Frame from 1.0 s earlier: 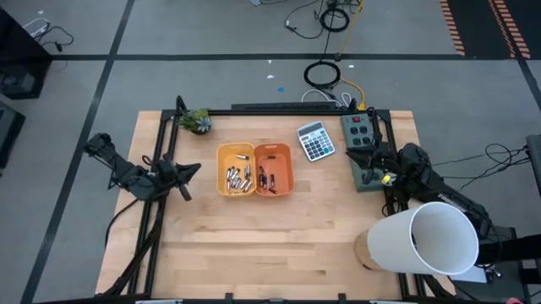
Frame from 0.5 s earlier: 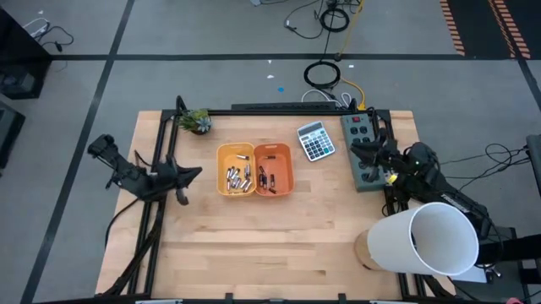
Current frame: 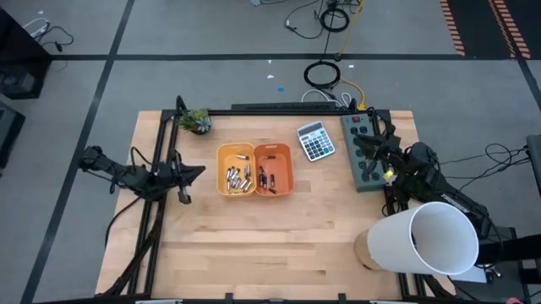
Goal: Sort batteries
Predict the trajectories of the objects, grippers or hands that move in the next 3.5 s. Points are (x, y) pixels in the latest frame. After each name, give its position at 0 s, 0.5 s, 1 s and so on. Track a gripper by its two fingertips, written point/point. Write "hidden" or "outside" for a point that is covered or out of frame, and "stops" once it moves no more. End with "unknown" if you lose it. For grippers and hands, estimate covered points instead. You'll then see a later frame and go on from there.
robot's right gripper: (353, 139)/(354, 136) (354, 137)/(355, 135) (348, 151)/(349, 148) (346, 170)/(345, 167) (344, 184)/(343, 181) (343, 190)/(342, 187) stops

